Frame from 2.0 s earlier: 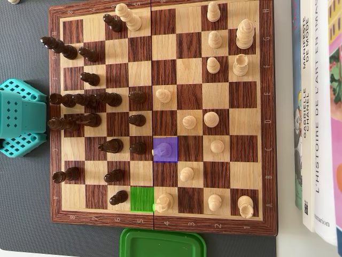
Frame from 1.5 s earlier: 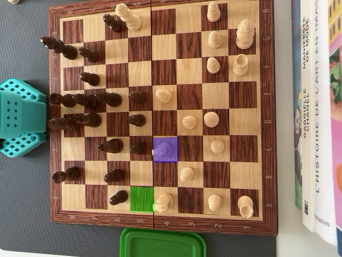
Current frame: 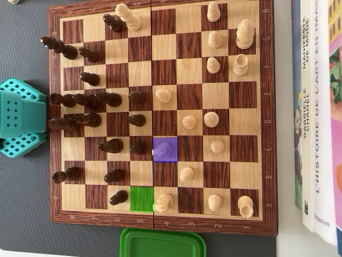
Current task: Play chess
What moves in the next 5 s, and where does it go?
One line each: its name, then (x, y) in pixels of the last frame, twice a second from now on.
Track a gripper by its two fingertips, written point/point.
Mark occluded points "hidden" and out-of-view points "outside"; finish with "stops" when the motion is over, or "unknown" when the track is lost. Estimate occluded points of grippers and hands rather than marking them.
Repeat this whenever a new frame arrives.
gripper: outside outside outside outside outside (67, 96)/(65, 120) (83, 112)/(82, 130) (112, 116)/(112, 132) (142, 137)/(142, 153) (151, 145)/(152, 159) (153, 144)/(154, 159)

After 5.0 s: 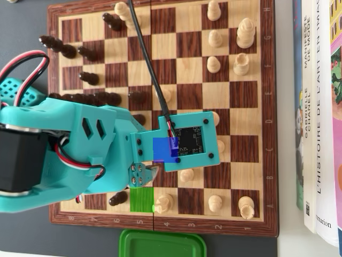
white knight: hidden hidden hidden hidden hidden hidden hidden hidden (113, 199) (121, 197) (133, 198)
gripper: (153, 144)/(154, 159) (159, 144)/(160, 158) (162, 141)/(164, 155) (162, 141)/(164, 155) (162, 141)/(162, 143) (162, 141)/(162, 143) (162, 144)/(162, 145) (139, 162)/(139, 163) (128, 192)/(128, 194) (128, 193)/(128, 194) (132, 195)/(132, 197)

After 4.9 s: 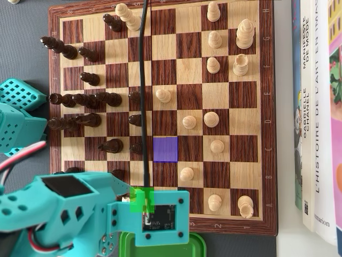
gripper: (132, 195)/(132, 196) (136, 195)/(136, 196) (137, 197)/(137, 198) (137, 196)/(137, 204) (137, 197)/(137, 210) (128, 197)/(128, 212) (120, 178)/(119, 195) (138, 141)/(138, 158) (164, 107)/(163, 127) (123, 90)/(121, 118) outside

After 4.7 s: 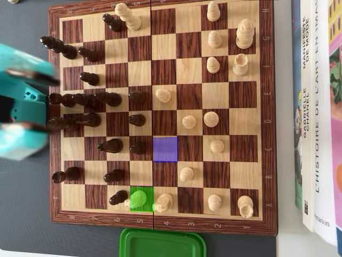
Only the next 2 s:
gripper: (70, 82)/(65, 114) outside outside outside outside

